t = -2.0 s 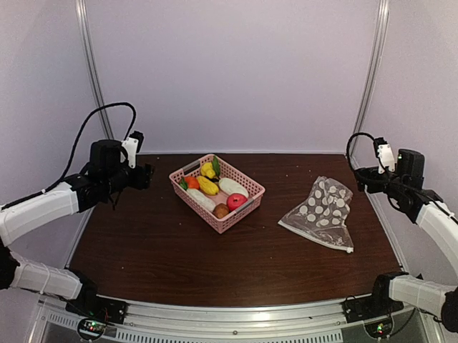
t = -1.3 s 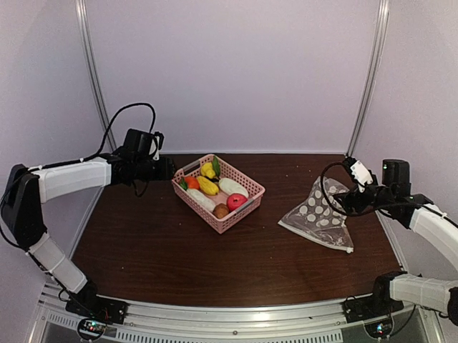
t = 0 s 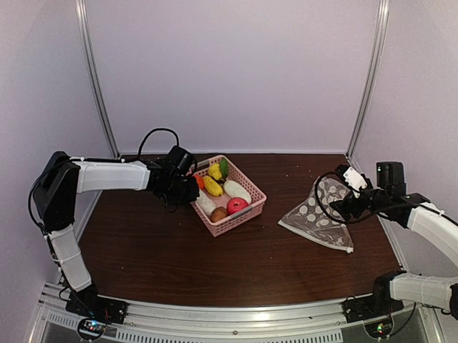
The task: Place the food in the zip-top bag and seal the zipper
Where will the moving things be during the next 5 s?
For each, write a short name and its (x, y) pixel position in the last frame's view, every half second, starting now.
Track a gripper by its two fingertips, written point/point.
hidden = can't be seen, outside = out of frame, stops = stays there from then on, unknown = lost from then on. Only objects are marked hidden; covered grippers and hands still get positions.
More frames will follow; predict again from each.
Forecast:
pink plastic basket: (224, 196) (208, 207) (188, 205) stops
clear polka-dot zip-top bag: (321, 215) (321, 215) (321, 215) (321, 215) (321, 215) (322, 216) (315, 202) (309, 198) (307, 196) (303, 192) (291, 185)
white radish with broad green leaves: (234, 186) (229, 204) (210, 204) stops
white radish with small green leaves: (203, 199) (191, 201) (173, 197) stops
red apple: (238, 207) (212, 226) (189, 223) stops
brown bread roll: (219, 215) (190, 225) (168, 221) stops
orange toy pumpkin: (196, 183) (199, 187) (184, 184) (185, 185) (185, 185) (185, 185) (185, 185) hidden hidden hidden (185, 185)
oblong yellow vegetable: (212, 186) (213, 196) (196, 195) (196, 195) (196, 195) (196, 195) (196, 195) hidden hidden hidden hidden
yellow pear: (215, 171) (224, 184) (207, 183) (208, 184) (208, 184) (208, 184) hidden hidden hidden hidden (208, 184)
robot's left gripper: (191, 198)/(195, 197) (174, 197)/(175, 197) (162, 193)/(164, 193) (160, 139)/(176, 141) (174, 153)/(186, 155) (178, 153)/(188, 154) (226, 173)/(238, 174) (273, 196)/(286, 192) (284, 194)/(293, 189) (283, 195)/(283, 195) (268, 192)/(268, 192)
robot's right gripper: (330, 204)/(347, 185) (329, 207)/(344, 188) (321, 220)/(328, 202) (318, 233)/(321, 221) (316, 235)/(318, 226) (318, 230)/(318, 230) (310, 194)/(310, 194) (305, 192)/(305, 192) (305, 187)/(305, 187) (308, 182)/(308, 182) (303, 174)/(310, 165)

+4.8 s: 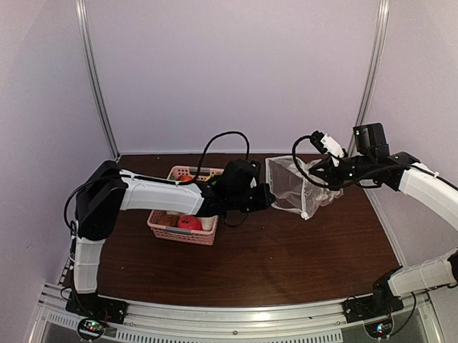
clear polka-dot zip-top bag: (300, 186) (281, 183) (271, 182) (273, 182) (280, 177) (290, 174) (296, 173) (290, 182) (285, 189) stops
white radish with broad green leaves: (210, 204) (210, 204) (210, 204) (210, 204) (210, 204) (210, 204) (210, 204) (210, 204) (210, 204) (210, 203) (203, 165)
robot's left gripper: (274, 198)/(274, 198) (265, 181)/(265, 181) (266, 177)/(266, 177) (268, 179)/(268, 179) (261, 191)/(261, 191) (265, 191)/(276, 189) (209, 172)/(229, 176) (186, 192)/(201, 197) (198, 203)/(214, 205) (203, 208)/(217, 208) (191, 170)/(206, 171)
robot's right gripper: (310, 171)/(311, 171) (288, 181)/(296, 173) (284, 181)/(292, 174) (283, 180)/(288, 176) (305, 156)/(305, 156) (311, 163)/(311, 163) (317, 161)/(317, 161) (299, 182)/(299, 182) (297, 189)/(297, 188) stops

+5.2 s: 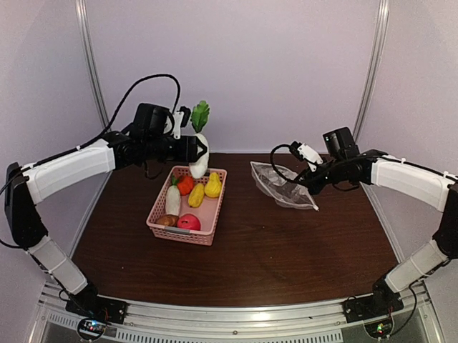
clear polka-dot zip-top bag: (283, 186) (281, 186) (280, 188) (276, 184) (272, 177) (277, 172) (286, 166) (306, 159) (305, 162) (301, 181) (301, 180)
white radish with broad green leaves: (200, 144) (246, 141) (256, 147) (246, 144) (262, 153) (266, 157) (281, 169) (308, 167) (303, 171) (302, 189) (302, 190)
robot's left gripper: (192, 150)/(207, 151) (242, 142)/(253, 149) (251, 150)/(264, 152) (242, 148)/(255, 147) (257, 157)/(272, 154) (257, 159)/(277, 155) (257, 150)/(285, 151) (208, 128)/(236, 130) (208, 167)/(229, 174) (188, 191)/(207, 198) (180, 209)/(200, 217)
robot's right gripper: (297, 180)/(297, 180) (295, 176)/(295, 176) (291, 177)/(291, 176) (288, 174)/(288, 174) (283, 165)/(283, 165) (282, 159)/(282, 159) (292, 153)/(292, 153) (327, 144)/(327, 144) (326, 154)/(326, 154) (317, 176)/(317, 176) (317, 172)/(317, 172)

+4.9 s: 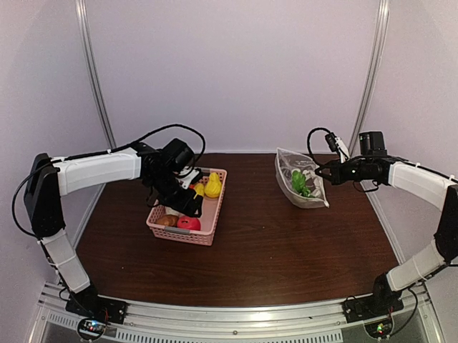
clear polka-dot zip-top bag: (301, 180) (301, 182) (301, 181) (301, 181) (296, 175) (294, 178) (298, 183) (289, 184) (269, 180) (282, 181) (297, 182)
white radish with broad green leaves: (302, 189) (302, 191) (302, 191) (302, 191) (296, 191) (296, 195) (297, 198) (284, 198) (260, 194) (276, 195) (295, 197)
red apple: (189, 224) (189, 224) (196, 210) (215, 179) (272, 168) (290, 168) (289, 177) (273, 182) (245, 186) (265, 186) (289, 187)
robot's left gripper: (180, 208)/(200, 216) (182, 219)/(200, 226) (189, 199)/(205, 206) (206, 172)/(220, 177) (270, 155)/(280, 157) (282, 163)/(294, 161) (278, 175)/(292, 173) (278, 172)/(299, 171) (277, 160)/(292, 162) (267, 166)/(279, 174) (199, 170)/(219, 177)
robot's right gripper: (317, 172)/(317, 172) (317, 173)/(317, 173) (317, 173)/(317, 173) (318, 171)/(318, 171) (312, 161)/(313, 161) (304, 162)/(305, 162) (295, 162)/(295, 162) (295, 164)/(295, 164) (304, 163)/(304, 163) (308, 167)/(308, 167) (324, 151)/(325, 151)

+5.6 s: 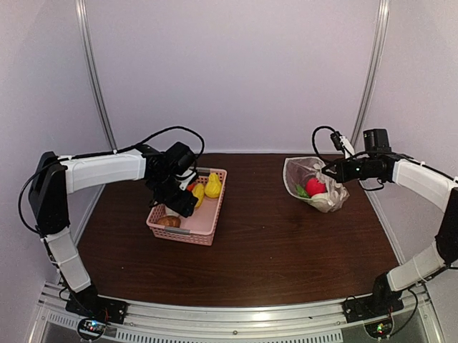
clear polka-dot zip-top bag: (314, 184) (313, 185) (313, 185) (312, 185) (310, 184) (306, 184) (304, 185) (305, 186) (317, 183) (320, 187) (323, 189)
white radish with broad green leaves: (316, 199) (314, 200) (314, 200) (314, 200) (311, 200) (306, 202) (303, 206) (305, 207) (316, 205) (320, 206) (320, 207)
red apple: (316, 187) (312, 189) (312, 189) (312, 189) (310, 189) (302, 193) (295, 193) (295, 194) (305, 191) (308, 191) (310, 194)
brown bread roll: (169, 222) (168, 222) (164, 221) (183, 204) (258, 170) (294, 170) (304, 187) (306, 195) (316, 195) (316, 197) (318, 201)
robot's left gripper: (172, 203)/(191, 214) (165, 217)/(181, 228) (163, 218)/(175, 228) (180, 192)/(192, 201) (260, 159)/(272, 162) (291, 164)/(301, 162) (298, 173)/(317, 171) (292, 163)/(314, 165) (210, 142)/(233, 150) (176, 186)/(196, 195) (169, 198)/(184, 204)
robot's right gripper: (323, 171)/(323, 171) (323, 170)/(323, 170) (323, 170)/(323, 170) (324, 170)/(324, 170) (322, 170)/(322, 170) (318, 165)/(318, 165) (316, 162)/(316, 162) (319, 161)/(319, 161) (340, 161)/(340, 162) (338, 170)/(338, 170) (340, 168)/(340, 168)

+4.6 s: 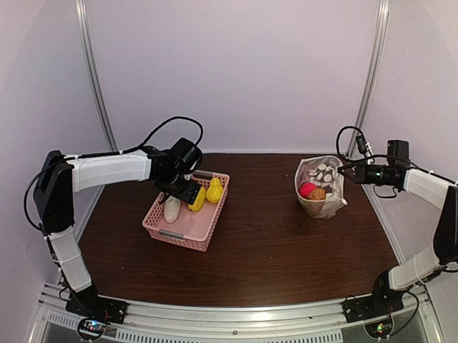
clear polka-dot zip-top bag: (320, 187) (323, 189) (323, 189) (323, 189) (323, 189) (319, 189) (311, 189) (309, 186) (310, 183) (308, 187) (308, 189)
white radish with small green leaves: (172, 202) (174, 202) (175, 202) (183, 185) (224, 149) (279, 136) (304, 153) (307, 165) (300, 181) (291, 198) (288, 204)
red apple: (308, 191) (310, 194) (311, 194) (311, 194) (312, 195) (311, 198) (299, 198) hidden hidden (303, 194) (303, 194)
brown bread roll: (316, 198) (319, 201) (319, 202) (319, 202) (318, 202) (313, 204) (303, 204) hidden hidden (299, 199) (299, 199)
robot's left gripper: (174, 188)/(193, 197) (168, 199)/(184, 206) (166, 203)/(181, 209) (170, 191)/(183, 196) (227, 147)/(241, 154) (289, 146)/(299, 149) (308, 165)/(317, 169) (308, 165)/(319, 170) (301, 169)/(323, 181) (266, 119)/(291, 130) (251, 221)/(263, 224)
robot's right gripper: (339, 170)/(339, 170) (340, 168)/(340, 168) (340, 169)/(340, 169) (340, 168)/(340, 168) (341, 167)/(341, 167) (337, 164)/(337, 164) (324, 160)/(324, 160) (316, 157)/(316, 157) (315, 151)/(315, 151) (315, 159)/(315, 159) (315, 162)/(315, 162)

